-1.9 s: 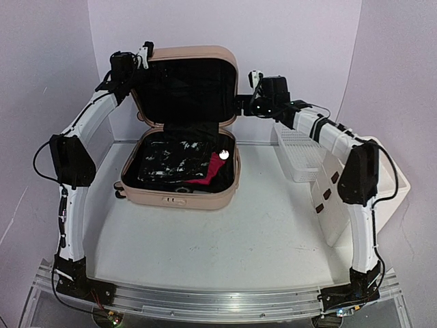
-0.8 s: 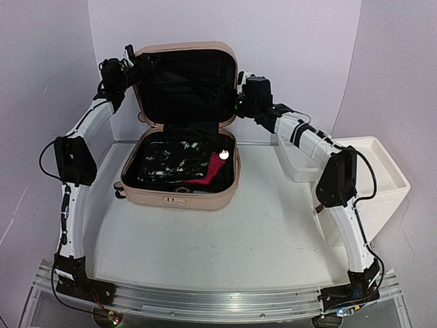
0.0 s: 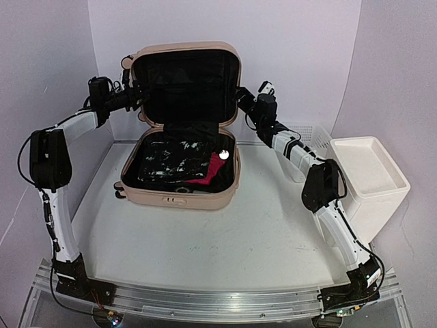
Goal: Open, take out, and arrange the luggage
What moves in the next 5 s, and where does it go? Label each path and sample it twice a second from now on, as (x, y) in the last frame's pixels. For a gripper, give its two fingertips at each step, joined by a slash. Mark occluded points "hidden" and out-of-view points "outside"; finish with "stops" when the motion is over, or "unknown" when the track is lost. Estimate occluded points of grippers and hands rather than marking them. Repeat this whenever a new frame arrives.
black and white patterned garment: (175, 161) (175, 161) (175, 161) (175, 161) (176, 163) (176, 166) (173, 168) (173, 168) (169, 167) stops
red shirt: (191, 165) (191, 165) (191, 165) (191, 165) (191, 165) (191, 169) (189, 171) (189, 171) (185, 171) stops
robot's left gripper: (149, 96)/(154, 86) (140, 76)/(145, 71) (147, 75)/(154, 69) (148, 79)/(156, 72) (147, 78)/(155, 72) (144, 74)/(155, 68) (145, 91)/(154, 82) (119, 127)/(128, 116) (120, 151)/(128, 139) (124, 156)/(133, 144) (130, 159)/(138, 148)
robot's right gripper: (235, 88)/(249, 101) (229, 106)/(245, 117) (232, 144)/(255, 152) (224, 174)/(247, 176) (236, 187)/(237, 186) (236, 190)/(238, 190) (235, 192)/(236, 192) (234, 192)/(235, 192) (221, 192)/(232, 190) (235, 157)/(263, 148) (278, 154)/(295, 145)

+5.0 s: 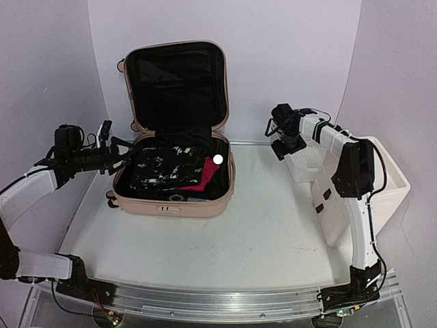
white perforated basket: (305, 152) (302, 152) (290, 153) (277, 155) (277, 160) (277, 161) (276, 156) (277, 157) (278, 166) stops
white drawer unit: (359, 189) (359, 189) (359, 189) (359, 189) (359, 189) (359, 189) (359, 189) (361, 192) (364, 197) stops
robot's left gripper: (130, 159)/(137, 148) (131, 167)/(139, 156) (133, 169)/(142, 158) (134, 169)/(144, 159) (135, 170)/(145, 160) (134, 169)/(144, 159) (135, 171)/(145, 161) (135, 171)/(145, 162) (135, 168)/(146, 158) (143, 168)/(156, 161) (188, 160)/(209, 169)
robot's right gripper: (281, 157)/(296, 149) (285, 164)/(291, 163) (275, 170)/(278, 169) (290, 182)/(291, 180) (279, 190)/(285, 169) (251, 174)/(258, 163) (264, 170)/(265, 167) (272, 175)/(272, 173) (276, 189)/(276, 186) (273, 187)/(281, 168) (267, 149)/(288, 155)

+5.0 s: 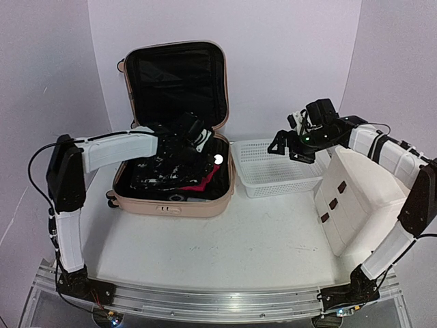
black and white patterned garment: (168, 167) (168, 167) (167, 166) (161, 163) (160, 163) (160, 163) (161, 162) (160, 164) (160, 165) (171, 159) (224, 148)
robot's left gripper: (191, 160)/(211, 170) (191, 170)/(205, 180) (196, 173)/(197, 174) (178, 156)/(179, 157) (179, 161)/(180, 162) (180, 162)/(181, 162) (182, 163)/(183, 163) (182, 164)/(186, 166) (138, 138)/(157, 145) (113, 141)/(134, 147) (122, 140)/(142, 145)
robot's right gripper: (270, 149)/(291, 157) (279, 137)/(300, 147) (250, 148)/(274, 156) (231, 135)/(252, 151) (191, 151)/(206, 168) (190, 150)/(205, 168) (186, 140)/(200, 159) (182, 157)/(187, 164) (181, 155)/(182, 158) (174, 138)/(176, 141) (217, 99)/(218, 102)

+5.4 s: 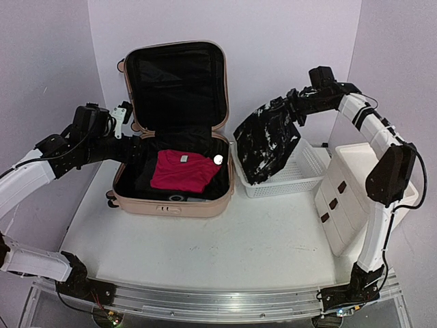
black and white patterned garment: (267, 140) (266, 139) (266, 144) (267, 149) (268, 154) (272, 158) (274, 160) stops
robot's left gripper: (125, 141)/(145, 146) (130, 144)/(149, 148) (130, 144)/(149, 148) (131, 144)/(150, 149) (129, 143)/(149, 147) (131, 143)/(150, 147) (135, 146)/(154, 150) (136, 147)/(154, 151) (138, 149)/(156, 152) stops
robot's right gripper: (269, 112)/(271, 115) (271, 112)/(273, 115) (270, 123)/(271, 126) (273, 133)/(274, 136) (275, 139)/(280, 143) (290, 144)/(311, 138) (268, 148)/(274, 148) (251, 138)/(254, 138) (252, 154)/(254, 155) (256, 150)/(270, 152) (282, 160)/(290, 161)

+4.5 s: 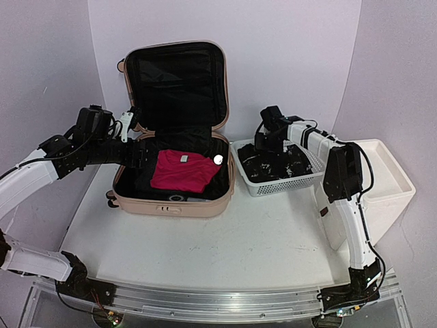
robot's left gripper: (140, 149)/(157, 153) (140, 150)/(158, 153) (147, 157)/(166, 161) (182, 171)/(201, 172) (191, 172)/(209, 179) (189, 177)/(209, 186) (191, 178)/(206, 189) (197, 179)/(201, 181) (190, 180)/(208, 191) (189, 178)/(202, 188) (194, 182)/(196, 183)
robot's right gripper: (258, 149)/(272, 151) (281, 160)/(290, 161) (259, 139)/(277, 142) (256, 153)/(277, 161) (253, 155)/(274, 168) (252, 155)/(272, 169) (252, 155)/(272, 168) (249, 146)/(269, 161) (240, 141)/(257, 160) (240, 144)/(257, 162) (236, 137)/(251, 158)

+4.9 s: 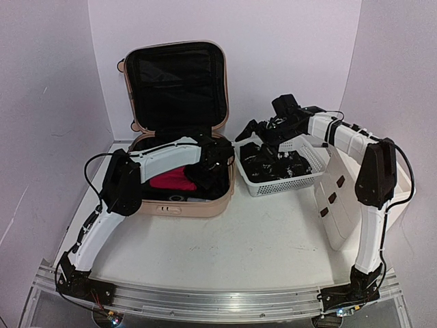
red shirt: (181, 170) (179, 169) (178, 169) (176, 168) (175, 168) (174, 169) (174, 170) (175, 172) (187, 174) (219, 172) (251, 165)
robot's left gripper: (195, 182)/(196, 183) (187, 172)/(189, 173) (186, 173)/(188, 174) (187, 171)/(188, 172) (186, 170)/(188, 170) (186, 170)/(188, 170) (184, 170)/(192, 171) (146, 139)/(164, 139) (142, 144)/(160, 143) (141, 141)/(158, 140) (145, 141)/(161, 137)
robot's right gripper: (237, 140)/(253, 160) (230, 128)/(241, 150) (200, 144)/(211, 165) (195, 156)/(206, 177) (194, 158)/(201, 174) (193, 155)/(196, 166) (194, 159)/(195, 160) (194, 166)/(194, 167) (194, 159)/(194, 160) (233, 149)/(234, 149) (268, 147)/(269, 147)

